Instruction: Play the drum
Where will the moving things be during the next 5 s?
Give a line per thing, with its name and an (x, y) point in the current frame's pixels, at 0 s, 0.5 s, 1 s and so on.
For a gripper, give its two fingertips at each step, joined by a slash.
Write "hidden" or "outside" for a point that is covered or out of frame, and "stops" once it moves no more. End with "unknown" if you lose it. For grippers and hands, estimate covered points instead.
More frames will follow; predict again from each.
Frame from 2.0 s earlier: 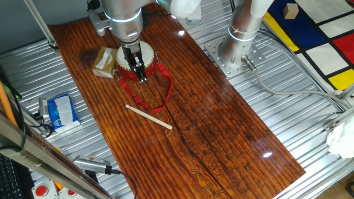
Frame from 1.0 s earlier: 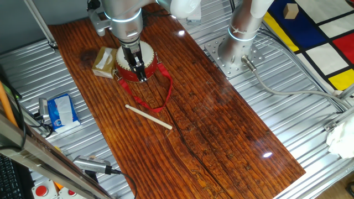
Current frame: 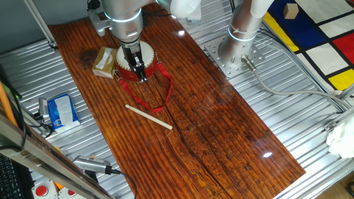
gripper: (142, 81)/(131, 63) (142, 81)/(131, 63) (141, 78)/(133, 69) (137, 74)/(137, 74) (137, 75)/(137, 75) (137, 82)/(137, 82) (134, 87)/(134, 87) stops

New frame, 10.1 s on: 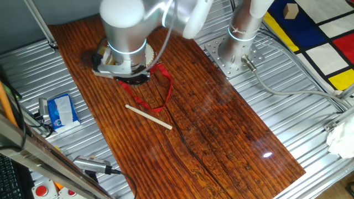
gripper: (134, 86)/(134, 86) (134, 85)/(134, 85) (134, 84)/(134, 84) (135, 86)/(135, 86) (135, 86)/(135, 86) (135, 86)/(135, 86) (135, 86)/(135, 86) (139, 90)/(139, 90) (146, 101)/(146, 101) (151, 106)/(151, 106) (151, 106)/(151, 106)

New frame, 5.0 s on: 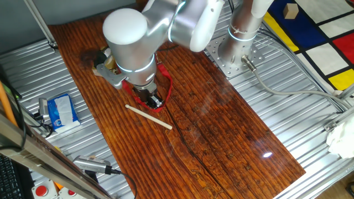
gripper: (151, 106)/(151, 106) (152, 106)/(152, 106) (153, 107)/(151, 106) (157, 106)/(147, 107) (157, 106)/(148, 110) (157, 108)/(149, 113) (157, 114)/(153, 116) (159, 116)/(155, 119) (160, 118)/(156, 120) stops

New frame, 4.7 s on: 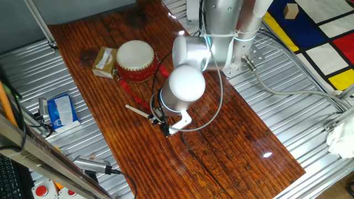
wooden drumstick: (149, 117) (149, 117) (149, 117) (149, 117) (149, 117) (150, 116) (151, 114) (152, 112) (151, 107) (151, 104) (148, 97)
gripper: (160, 118)/(157, 121) (160, 118)/(157, 121) (160, 118)/(157, 121) (160, 118)/(157, 121) (161, 121)/(157, 124) (161, 121)/(158, 124) (161, 122)/(158, 124) (160, 120)/(157, 121) (159, 118)/(156, 119) (158, 114)/(155, 116) (156, 107)/(153, 108)

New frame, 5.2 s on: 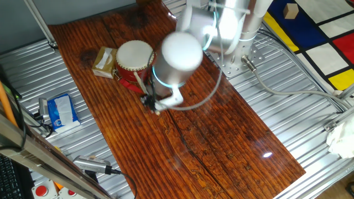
wooden drumstick: (147, 93) (143, 82) (141, 79) (139, 82) (140, 81) (141, 81) stops
gripper: (153, 103)/(151, 104) (150, 91)/(148, 92) (148, 89)/(145, 89) (144, 91)/(142, 92) (146, 88)/(144, 89) stops

